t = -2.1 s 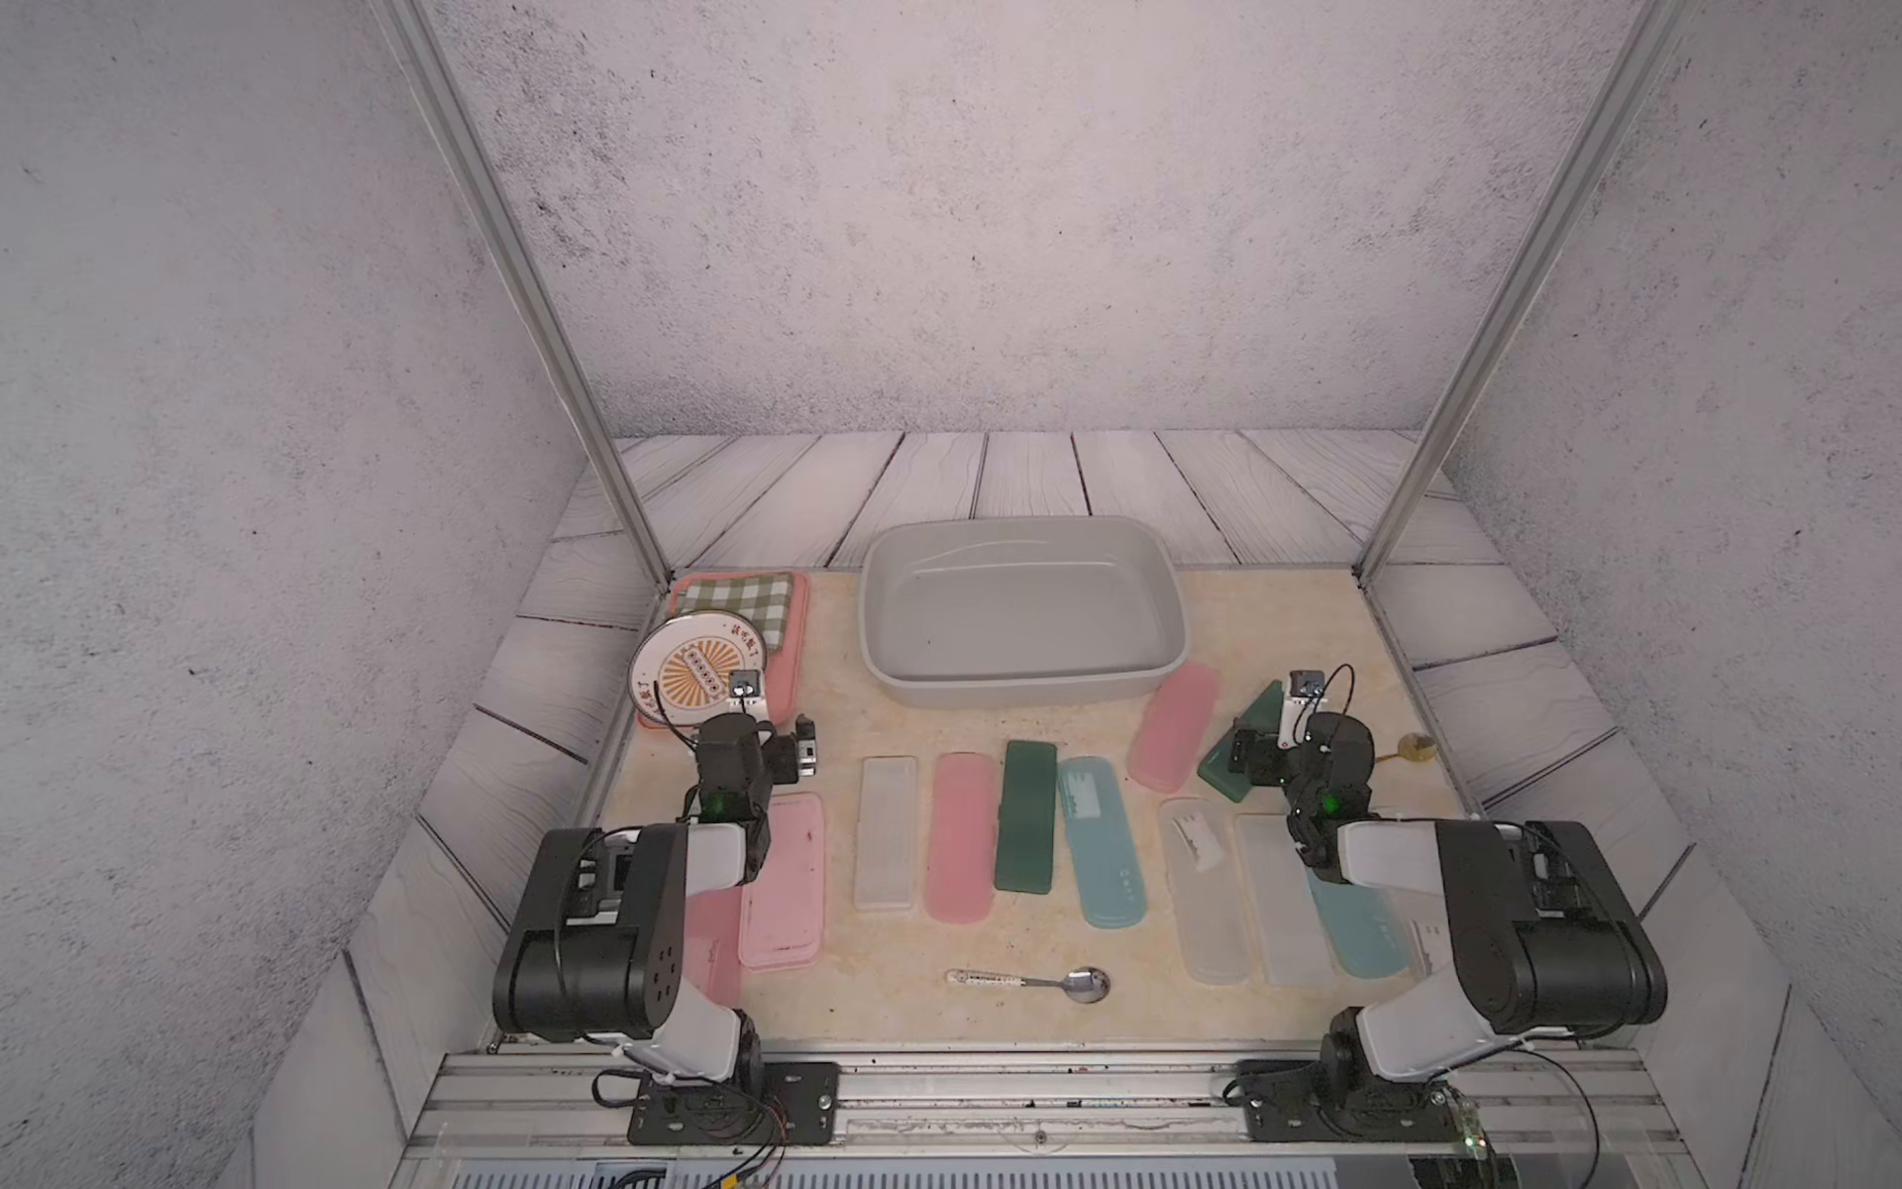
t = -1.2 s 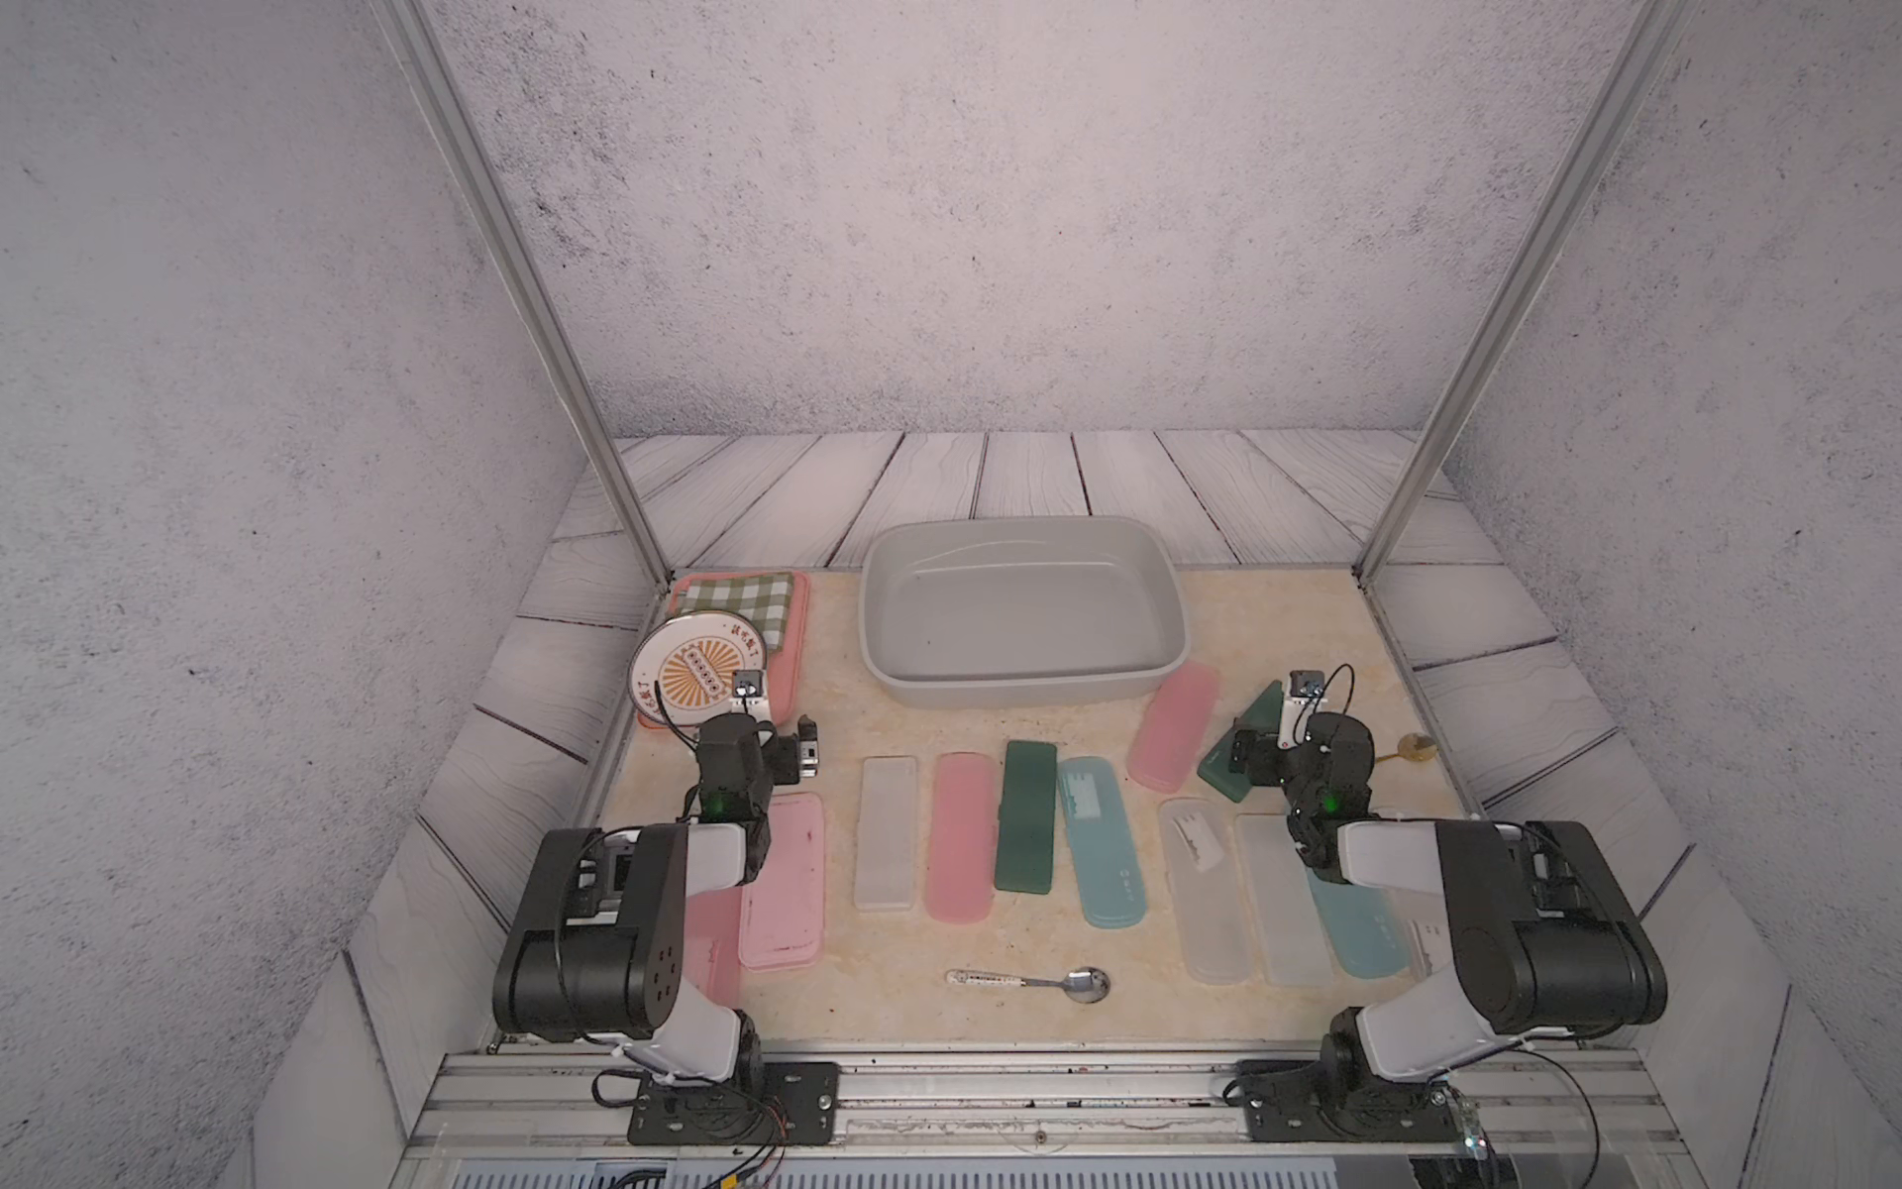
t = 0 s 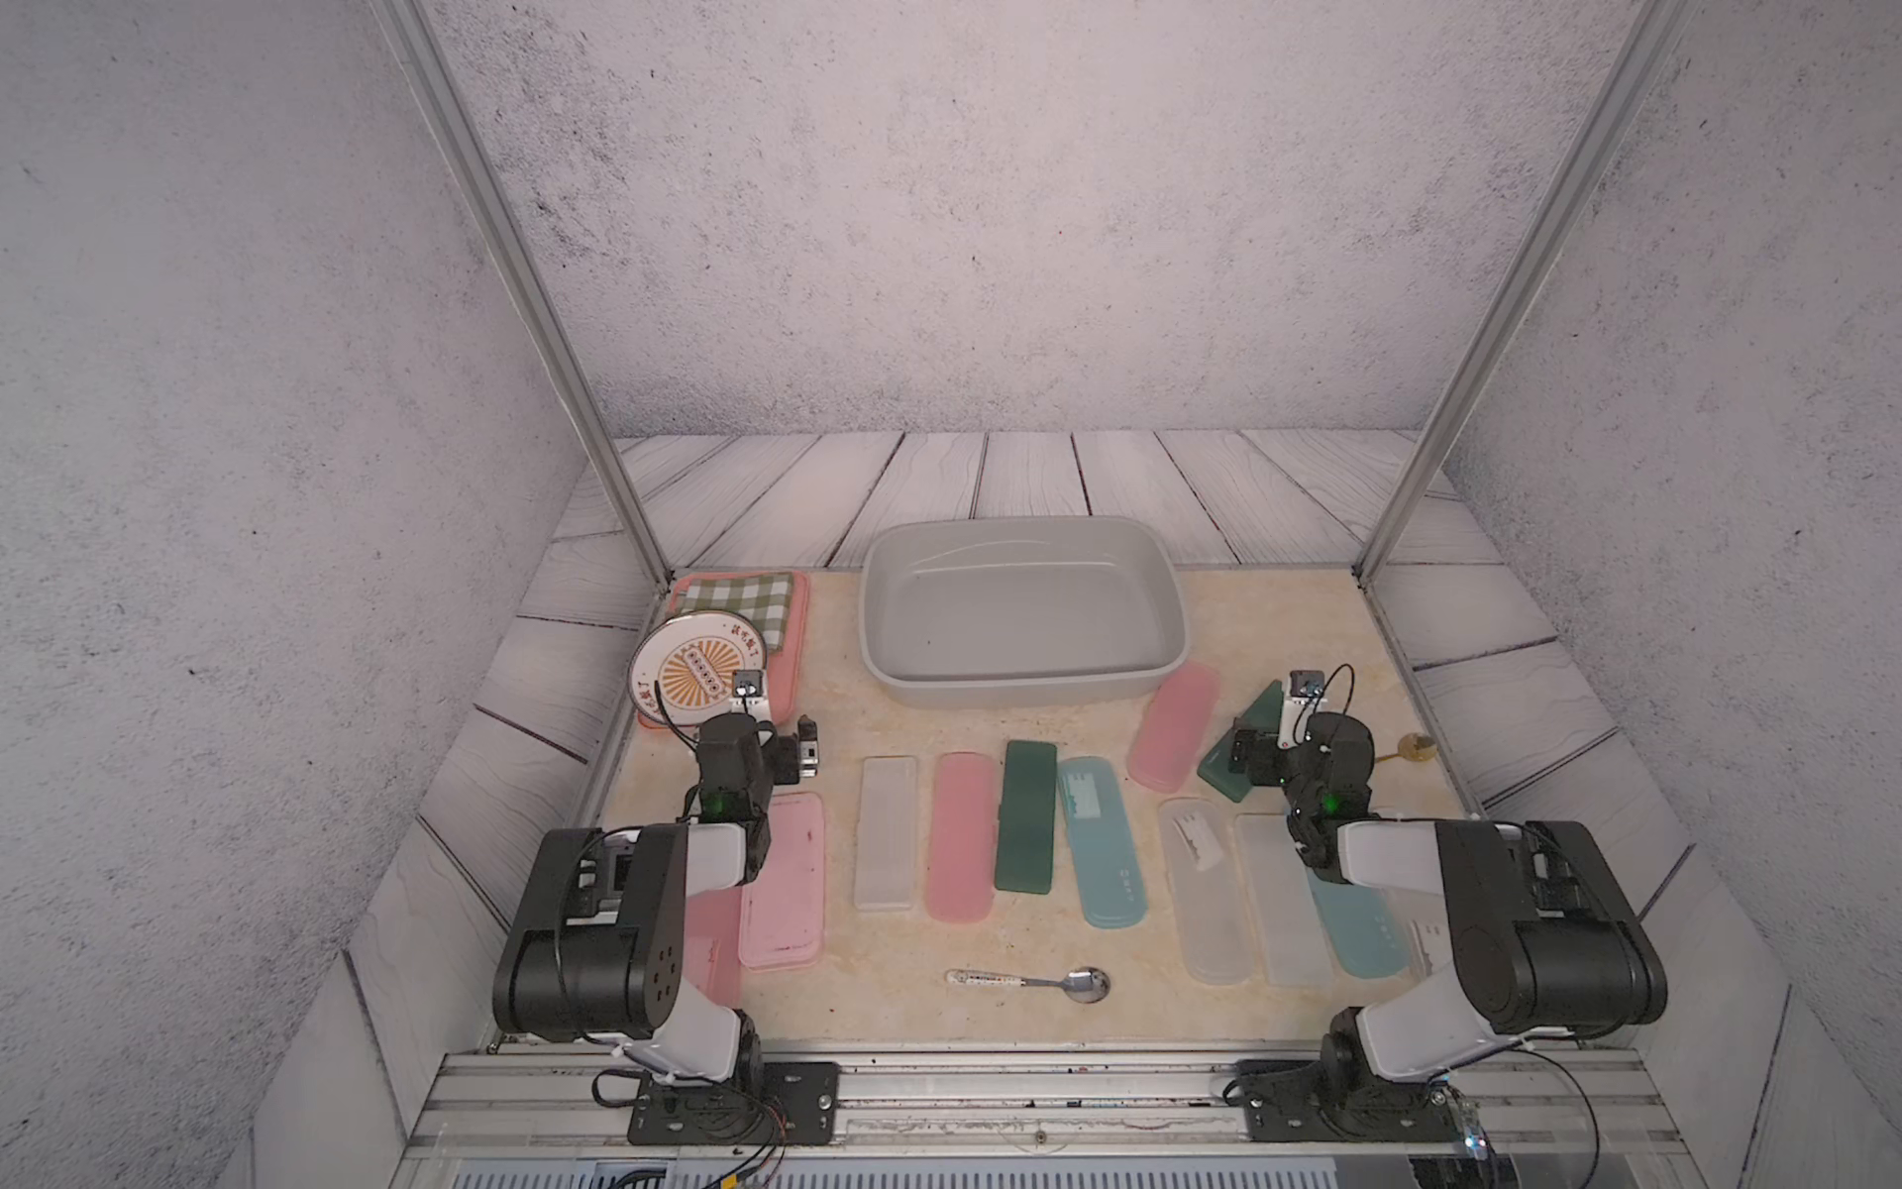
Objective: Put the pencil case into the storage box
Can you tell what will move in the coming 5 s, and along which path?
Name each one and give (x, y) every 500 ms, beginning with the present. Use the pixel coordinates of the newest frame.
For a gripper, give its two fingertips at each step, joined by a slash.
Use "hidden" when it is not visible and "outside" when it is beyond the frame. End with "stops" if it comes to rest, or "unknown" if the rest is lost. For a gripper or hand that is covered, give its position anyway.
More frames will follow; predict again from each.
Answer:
dark green pencil case: (1257, 740) (1257, 740) (1257, 740) (1257, 740) (1257, 740) (1257, 740) (1257, 740) (1257, 740) (1257, 740) (1257, 740) (1225, 703)
robot's left gripper: (728, 722)/(801, 718) (728, 722)/(801, 718) (728, 722)/(801, 718) (718, 740)/(793, 733) (697, 757)/(773, 739) (690, 697)/(770, 686) (721, 710)/(798, 726) (738, 788)/(811, 802) (734, 791)/(808, 805) (729, 791)/(805, 805) (759, 797)/(828, 811)
robot's right gripper: (1238, 723)/(1310, 726) (1238, 723)/(1310, 726) (1238, 723)/(1310, 726) (1238, 723)/(1310, 726) (1248, 725)/(1322, 732) (1332, 716)/(1394, 768) (1268, 753)/(1335, 801) (1227, 733)/(1290, 772) (1221, 725)/(1284, 762) (1221, 736)/(1274, 766) (1230, 754)/(1278, 780)

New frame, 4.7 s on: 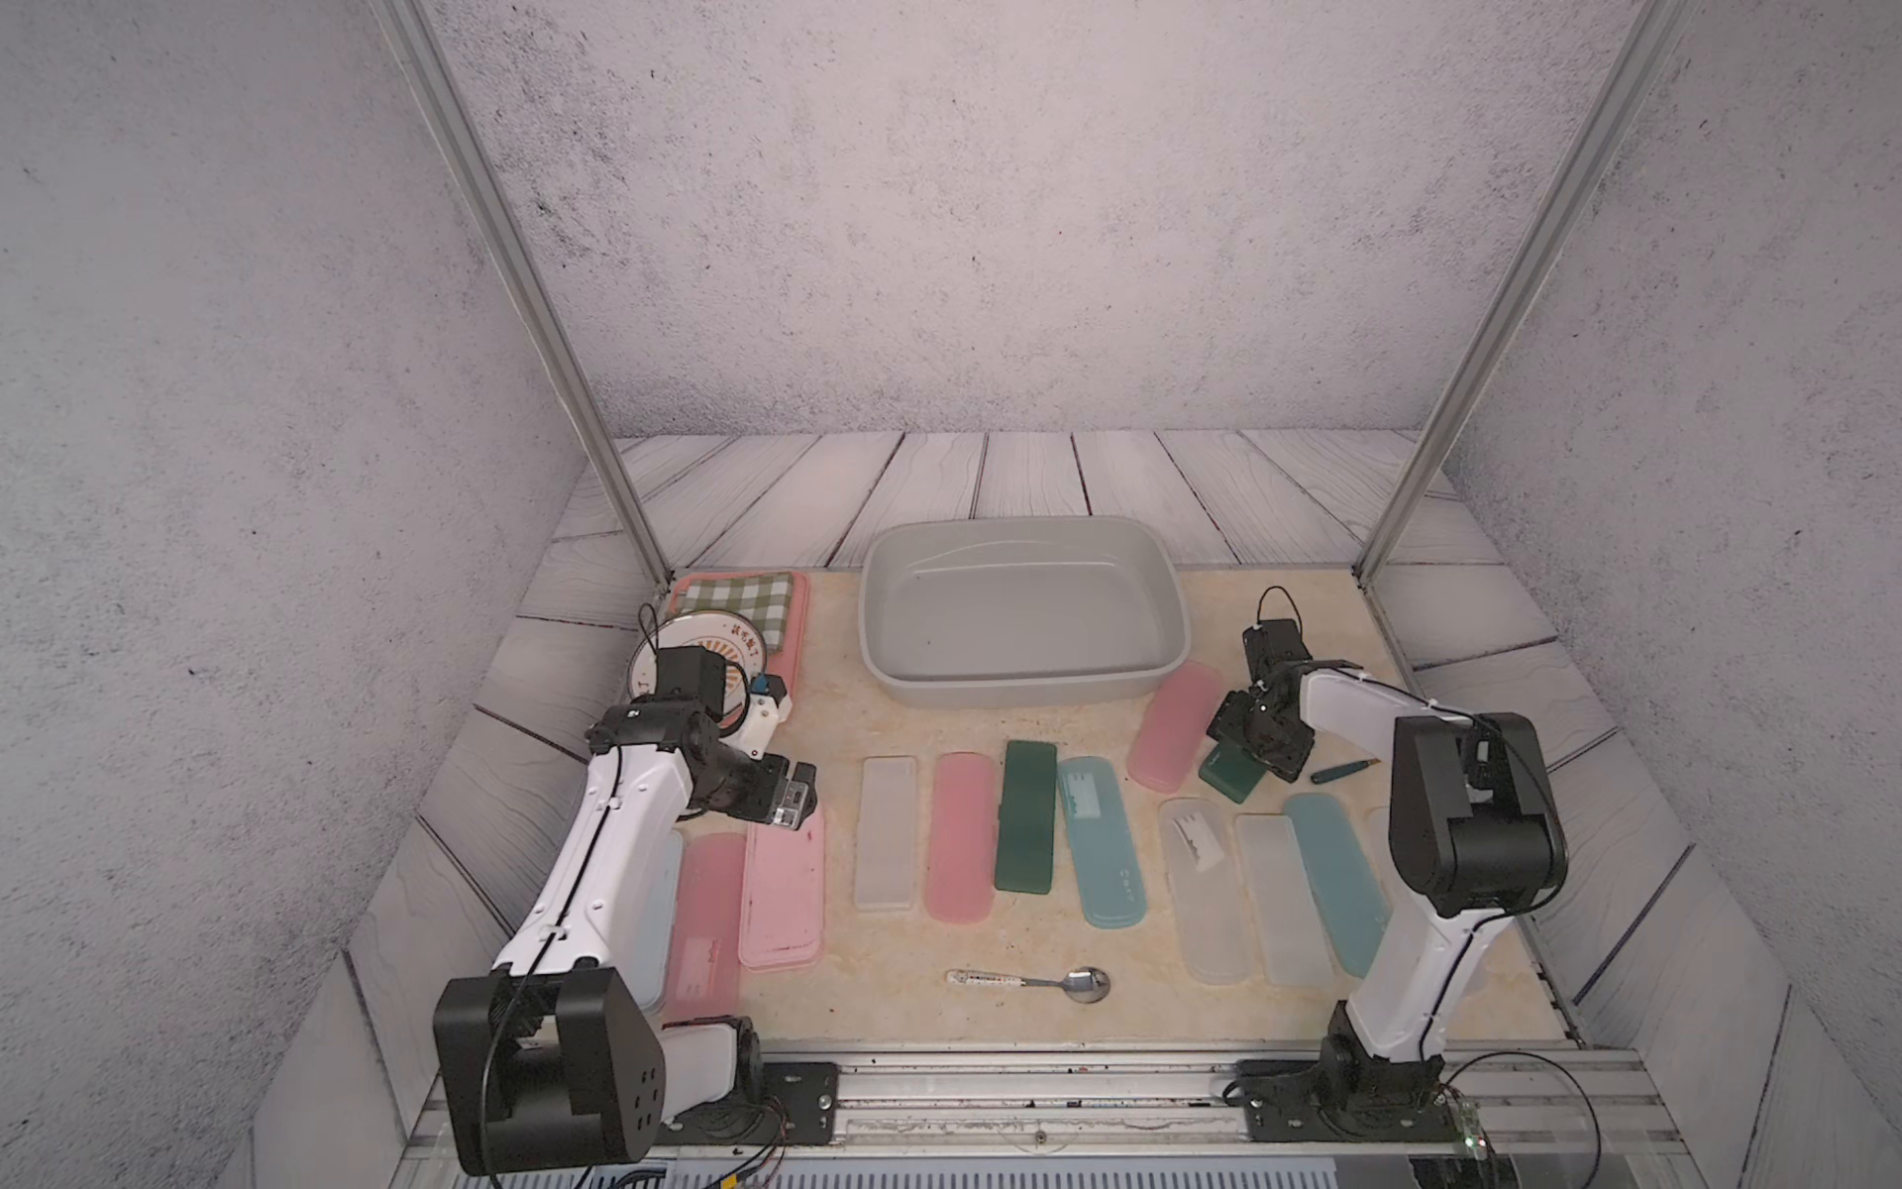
dark green pencil case: (1257, 740) (1203, 679) (1149, 617) (1106, 572) (1106, 591) (1106, 610) stops
robot's left gripper: (738, 792)/(812, 806) (757, 797)/(827, 811) (737, 764)/(814, 767) (723, 772)/(802, 774) (722, 772)/(801, 774) (705, 777)/(786, 778) (590, 867)/(677, 859) (669, 838)/(741, 839) (825, 817)/(900, 820) (855, 818)/(928, 824) (862, 816)/(929, 820)
robot's right gripper: (1223, 739)/(1272, 767) (1245, 733)/(1295, 759) (1188, 655)/(1240, 669) (1076, 587)/(1122, 588) (1084, 627)/(1132, 618) (1073, 633)/(1132, 626) (1109, 615)/(1166, 614) (1119, 683)/(1172, 689) (1154, 712)/(1204, 724) (1165, 725)/(1214, 737) (1163, 727)/(1211, 740)

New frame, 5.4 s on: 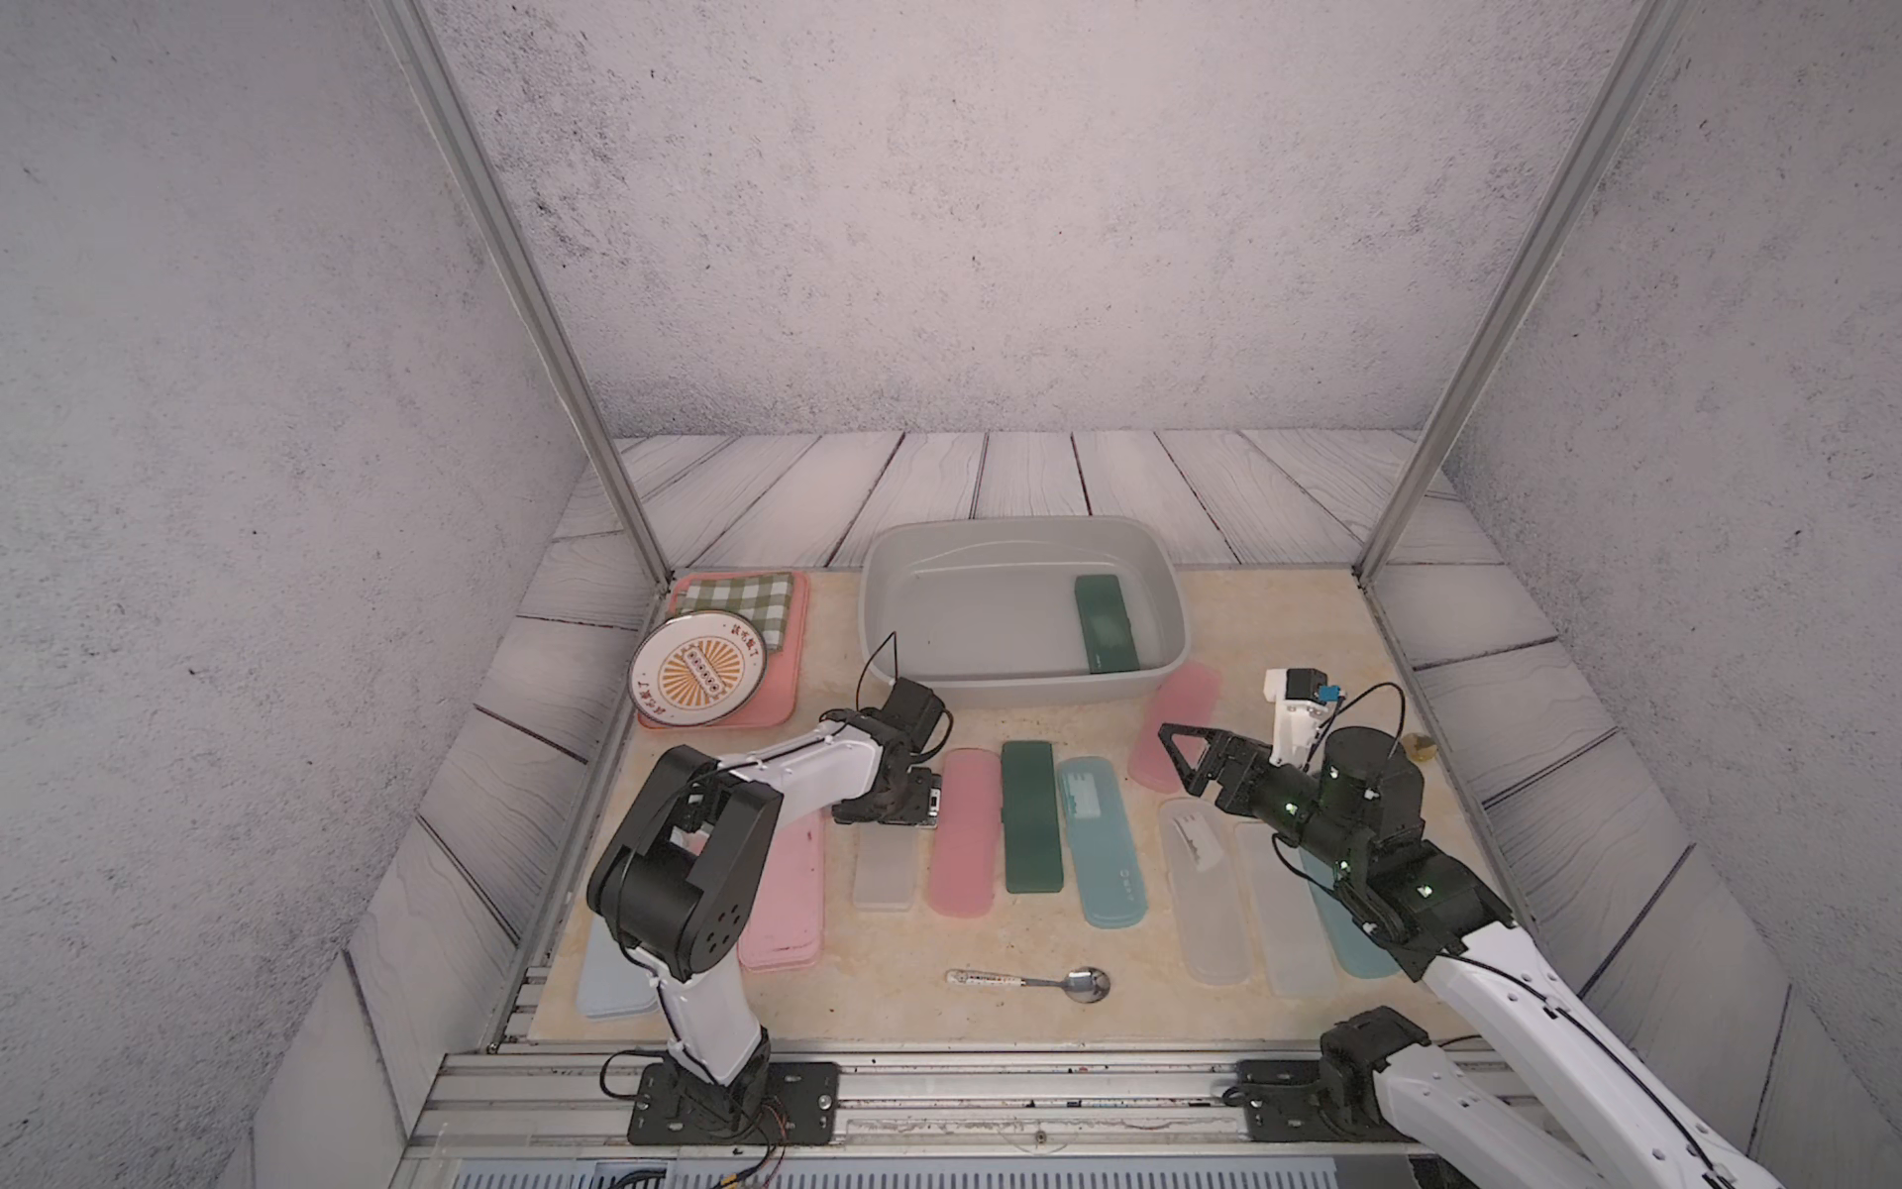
frosted white pencil case: (886, 832) (877, 797) (905, 649) (925, 612) (918, 631) stops
pink pencil case: (966, 829) (966, 829) (966, 829) (966, 829) (966, 829) (966, 829) (966, 829) (966, 829) (961, 827) (948, 792) (958, 672)
robot's left gripper: (864, 810)/(922, 813) (853, 762)/(909, 764) (888, 579)/(943, 579) (886, 583)/(933, 579) (887, 600)/(940, 602) (872, 593)/(939, 604) (834, 765)/(912, 769) (914, 816)/(988, 823) (924, 836)/(996, 846) (923, 809)/(983, 819) (926, 626)/(989, 627)
robot's right gripper: (1162, 730)/(1210, 743) (1182, 728)/(1230, 741) (1159, 749)/(1206, 757) (1161, 782)/(1202, 739) (1142, 782)/(1173, 736) (1167, 751)/(1213, 724) (1174, 749)/(1229, 759) (1146, 752)/(1195, 762) (1166, 754)/(1212, 761) stops

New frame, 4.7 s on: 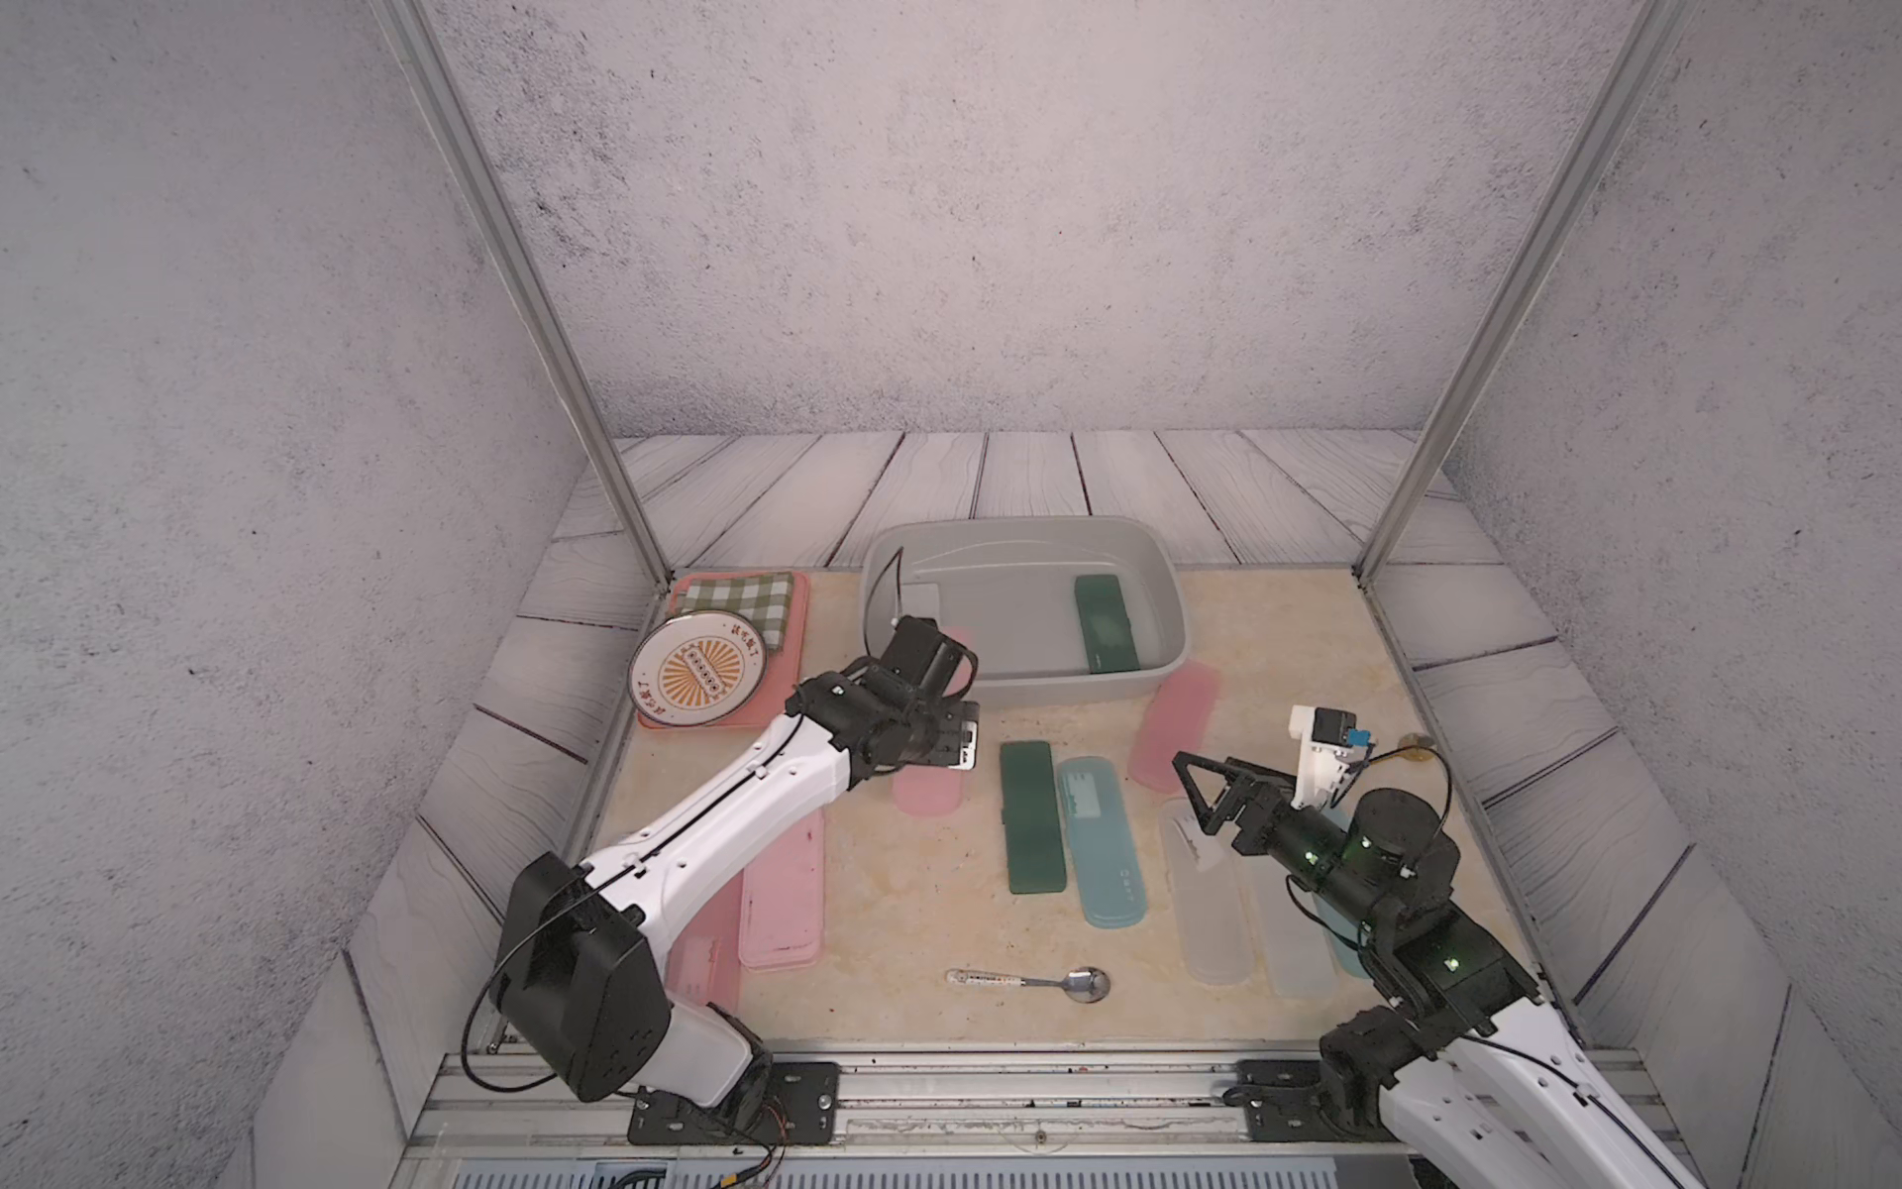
pink pencil case: (936, 728) (972, 635) stops
pink pencil case: (1174, 728) (1174, 728) (1174, 728) (1174, 728) (1174, 728) (1174, 728) (1171, 728) (1171, 728) (1183, 719) (1192, 658) (1122, 576)
robot's left gripper: (904, 731)/(967, 735) (952, 601)/(1010, 600) (943, 636)/(994, 636) (940, 640)/(1005, 640) (919, 597)/(990, 602) (770, 655)/(844, 654) (768, 696)/(842, 701) (766, 701)/(839, 706) (764, 702)/(838, 707) stops
robot's right gripper: (1177, 756)/(1223, 763) (1155, 753)/(1199, 761) (1159, 746)/(1198, 754) (1159, 743)/(1195, 751) (1166, 749)/(1211, 762) (1185, 727)/(1248, 751) (1134, 744)/(1198, 766) (1129, 744)/(1193, 763) (1157, 755)/(1211, 773) (1186, 706)/(1243, 726) (1093, 595)/(1146, 600)

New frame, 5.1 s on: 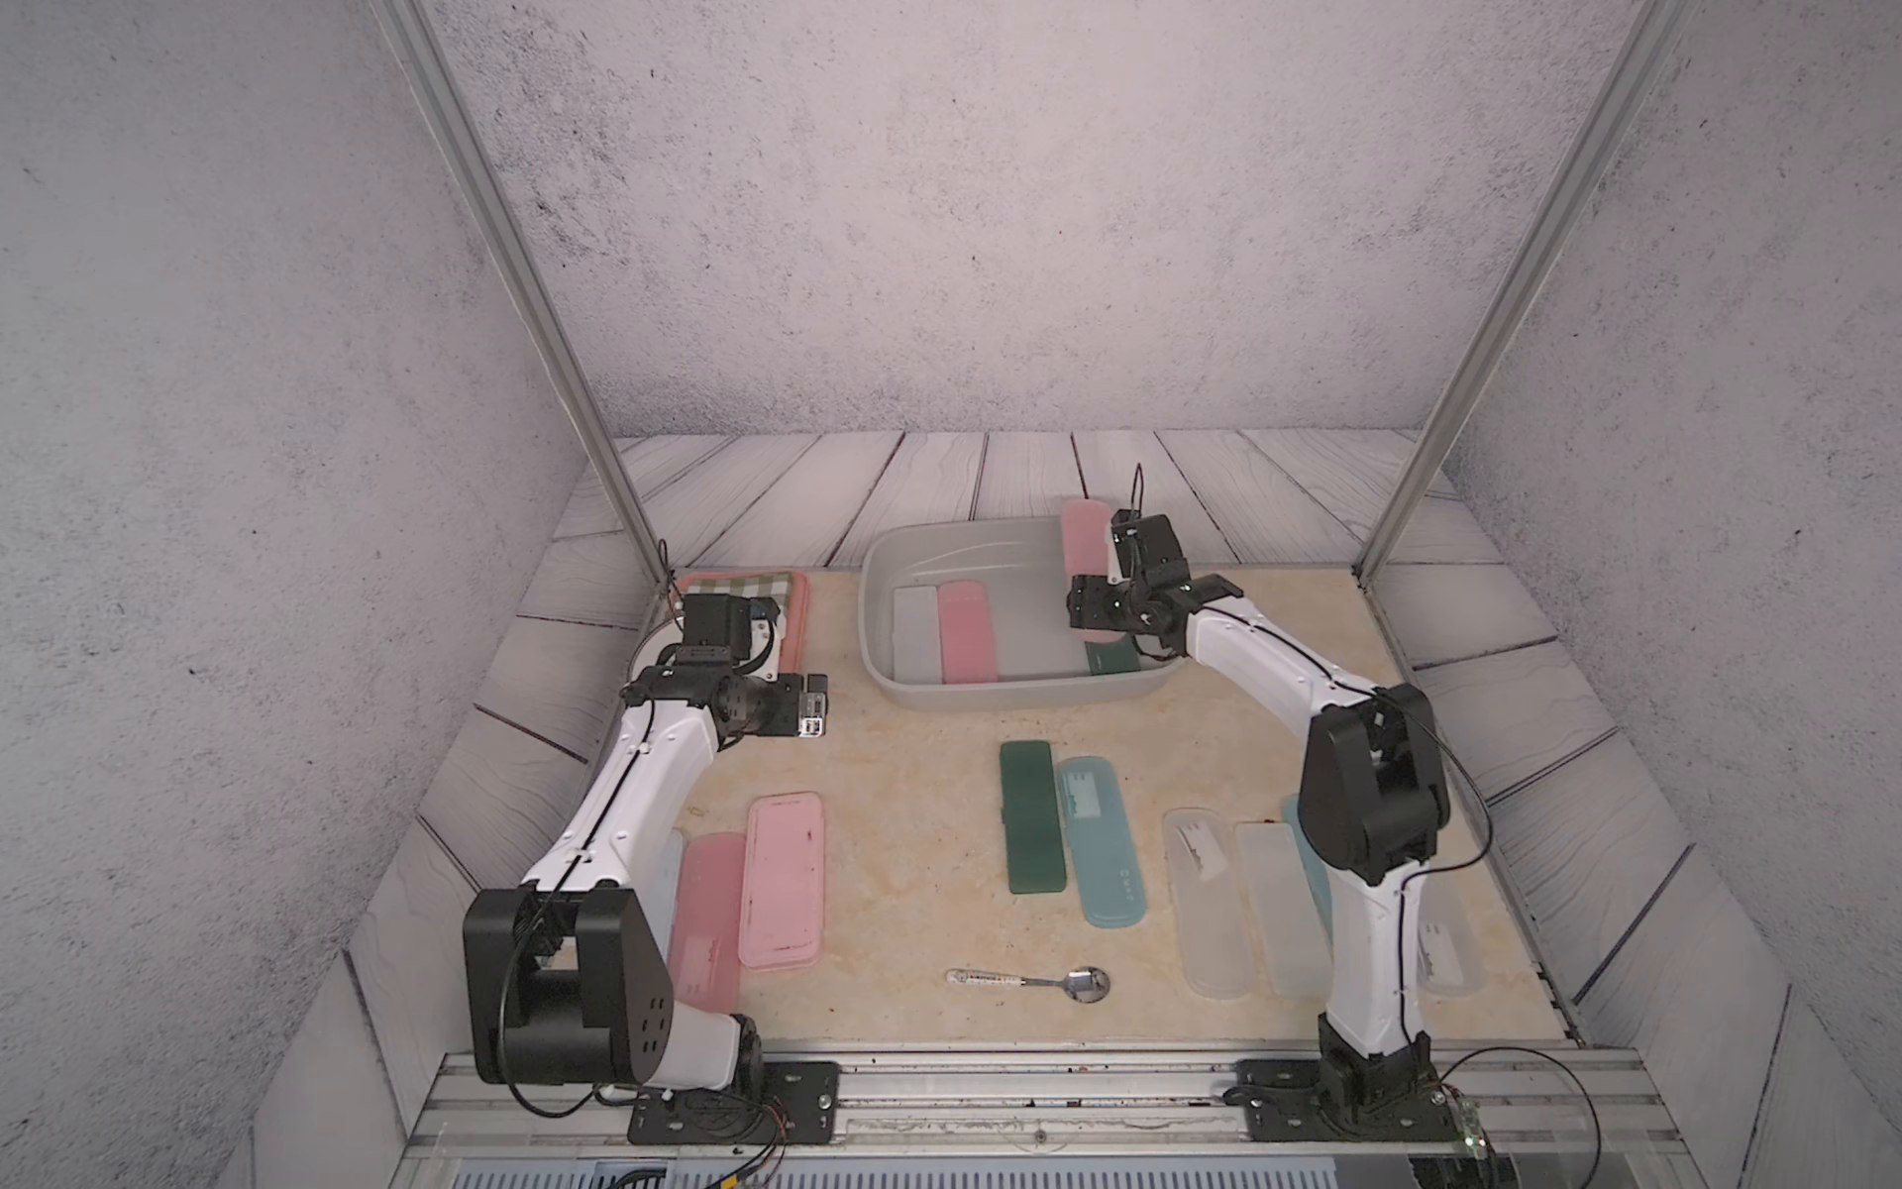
pink pencil case: (1091, 562) (1037, 606) (1019, 624) stops
light teal pencil case: (1103, 841) (1103, 841) (1103, 841) (1103, 841) (1103, 841) (1101, 841) (1099, 841) (1097, 841) (1104, 793) (1105, 638) (1069, 576)
robot's left gripper: (749, 706)/(823, 706) (745, 708)/(819, 707) (746, 709)/(819, 708) (746, 712)/(819, 710) (746, 714)/(821, 711) (760, 716)/(832, 701) (760, 722)/(832, 707) (757, 723)/(831, 707) (757, 718)/(827, 705) (794, 644)/(850, 633) (804, 643)/(856, 631)
robot's right gripper: (1068, 601)/(1118, 604) (1022, 634)/(1067, 635) (997, 634)/(1047, 636) (990, 643)/(1041, 645) (1032, 623)/(1090, 622) (1119, 777)/(1177, 776) (1079, 863)/(1143, 859) (1063, 854)/(1126, 846) (1080, 830)/(1140, 822) (1084, 638)/(1143, 630) (1042, 589)/(1088, 582)

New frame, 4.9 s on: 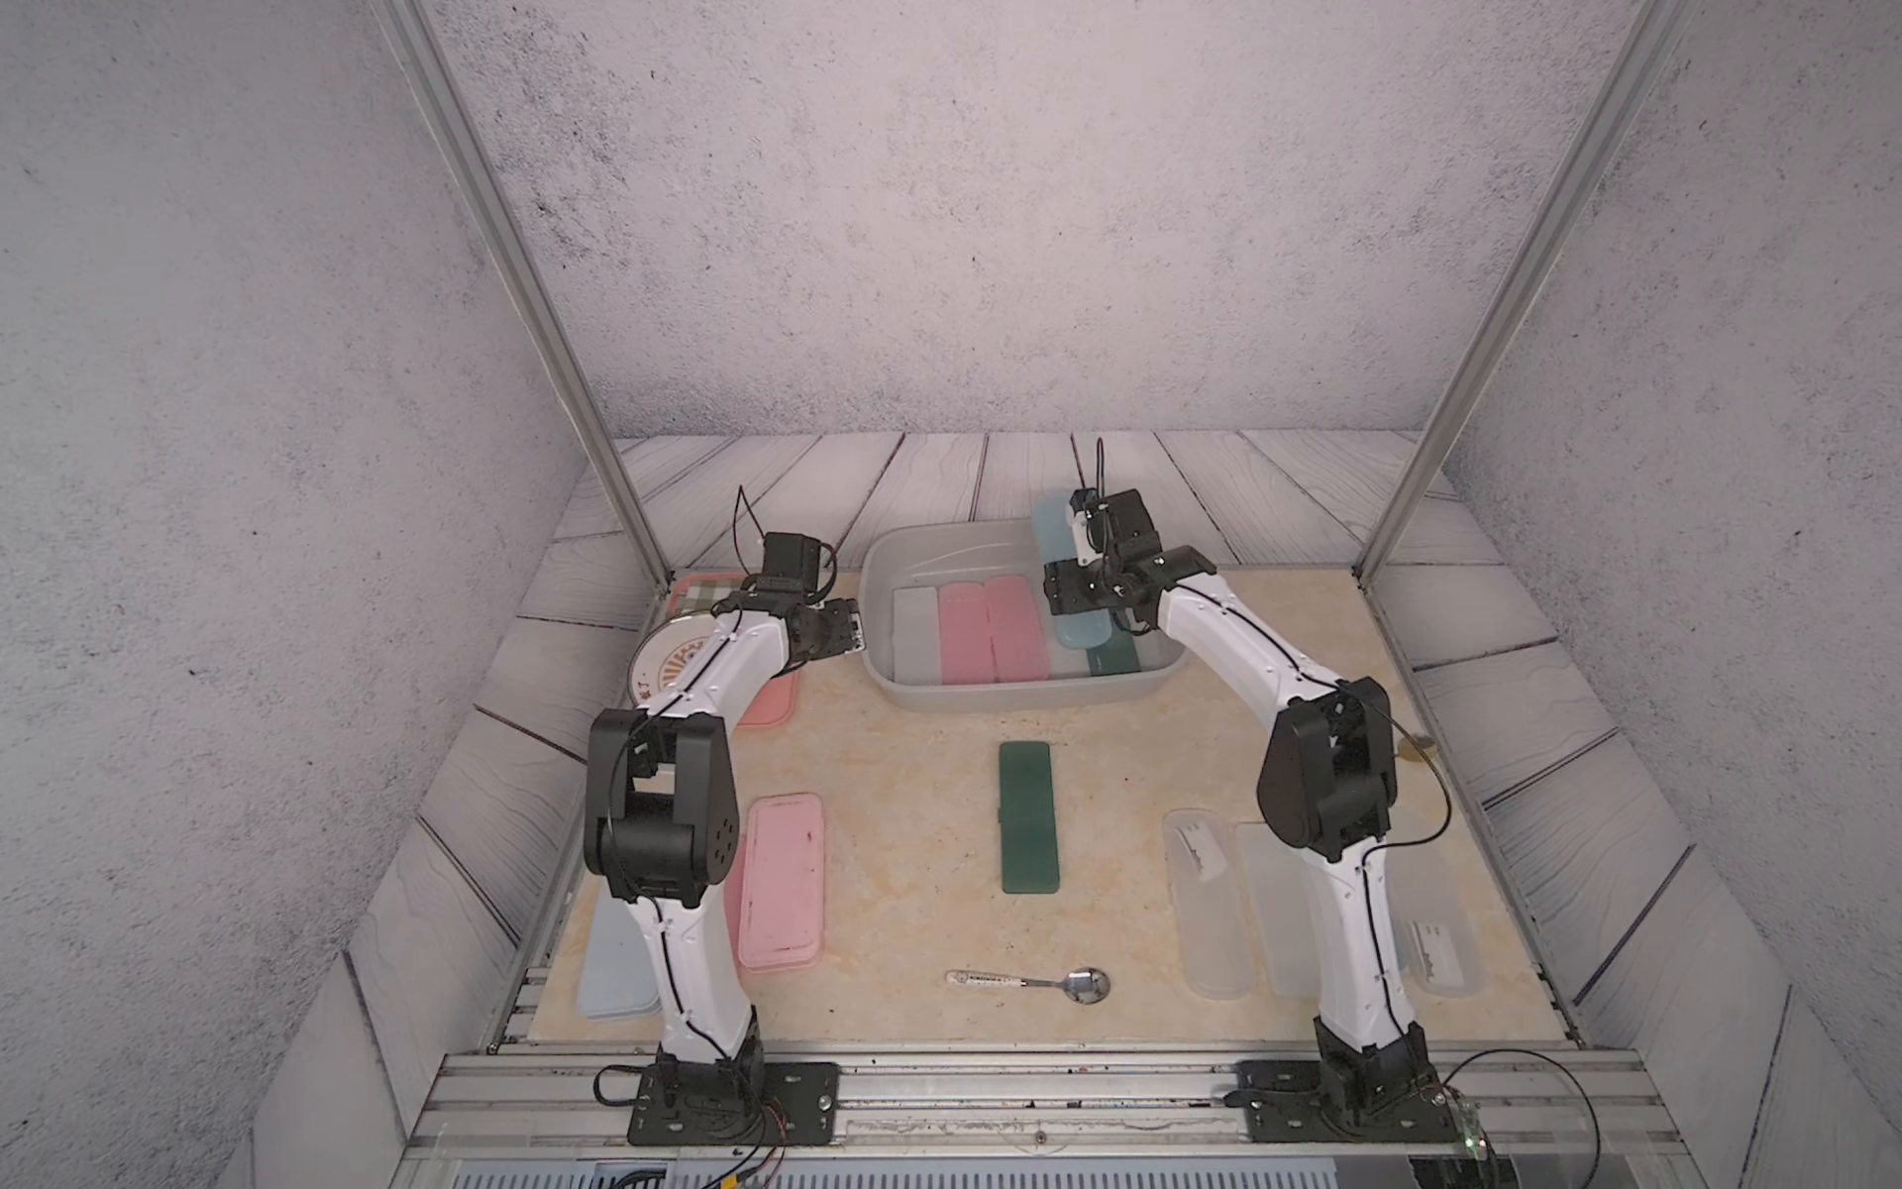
light teal pencil case: (1070, 571) (1065, 591) (1064, 614) stops
robot's left gripper: (803, 641)/(855, 629) (807, 649)/(858, 635) (808, 653)/(859, 640) (808, 654)/(859, 640) (808, 654)/(860, 640) (808, 654)/(860, 640) (812, 661)/(880, 649) (932, 788)/(1006, 785) (979, 813)/(1051, 814) (990, 801)/(1056, 802) (998, 787)/(1055, 790)
robot's right gripper: (1047, 585)/(1096, 577) (1039, 608)/(1079, 609) (1038, 625)/(1077, 631) (1040, 633)/(1088, 634) (1054, 613)/(1099, 612) (1036, 597)/(1072, 600) (1069, 638)/(1112, 641) (1158, 786)/(1218, 778) (1237, 914)/(1266, 855) (1242, 943)/(1262, 872) (1238, 941)/(1252, 869)

